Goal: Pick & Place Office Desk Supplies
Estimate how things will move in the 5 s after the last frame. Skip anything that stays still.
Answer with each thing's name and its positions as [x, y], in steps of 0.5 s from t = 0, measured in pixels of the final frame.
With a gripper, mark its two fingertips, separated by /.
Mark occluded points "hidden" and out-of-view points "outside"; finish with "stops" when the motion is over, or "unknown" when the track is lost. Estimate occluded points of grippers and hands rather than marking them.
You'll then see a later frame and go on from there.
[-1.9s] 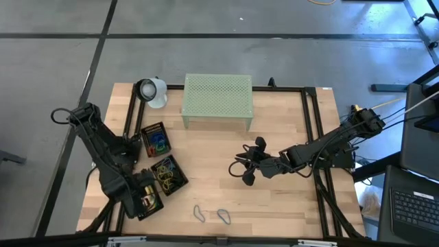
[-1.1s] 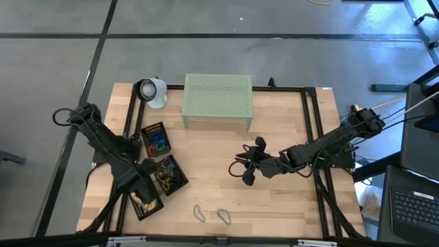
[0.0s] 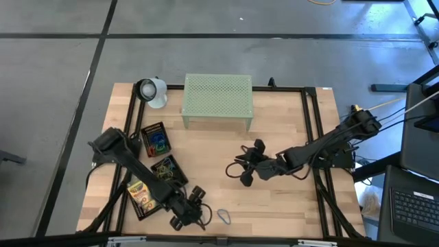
light blue rubber band: [199, 213] [199, 213] [200, 203] [187, 178] [177, 170] [168, 171] [165, 171] hidden hidden hidden hidden
robot's left gripper: [201, 209]/[195, 217] [201, 213]/[198, 217] [201, 212]/[201, 212] [190, 182]/[190, 182] [173, 168]/[173, 168] [177, 171]/[179, 177] [204, 197]/[203, 207] [219, 205]/[216, 214] [224, 210]/[218, 218] [222, 211]/[220, 214] [219, 206]/[219, 206]
robot's right gripper: [234, 159]/[236, 157] [233, 166]/[234, 163] [232, 172]/[233, 170] stops

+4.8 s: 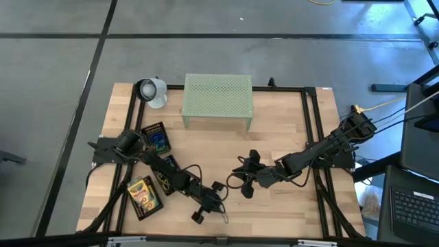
light blue rubber band: [224, 216] [220, 200] [215, 184] [200, 175] [176, 178] stops
robot's left gripper: [220, 212]/[220, 213] [222, 186]/[222, 186] [210, 170]/[210, 171] [202, 176]/[202, 176] [168, 173]/[168, 173] [165, 169]/[166, 174] [162, 172]/[164, 177] [169, 174]/[171, 179] [167, 162]/[168, 168] [157, 156]/[158, 162] [156, 153]/[156, 157]
robot's right gripper: [232, 174]/[233, 171] [232, 174]/[233, 171] [232, 174]/[233, 171] [232, 174]/[233, 171] [232, 174]/[233, 171] [232, 174]/[233, 171] [232, 178]/[233, 176] [234, 186]/[234, 183] [241, 182]/[241, 179] [257, 169]/[256, 166] [263, 165]/[263, 162]

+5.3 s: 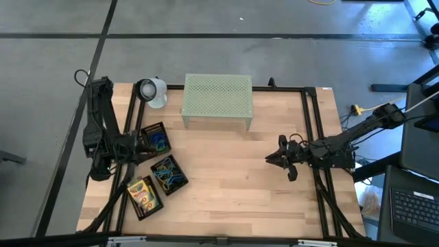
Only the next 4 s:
robot's left gripper: [157, 151]/[157, 156] [156, 169]/[155, 174] [147, 193]/[143, 198] [155, 171]/[151, 176] [161, 154]/[160, 159] stops

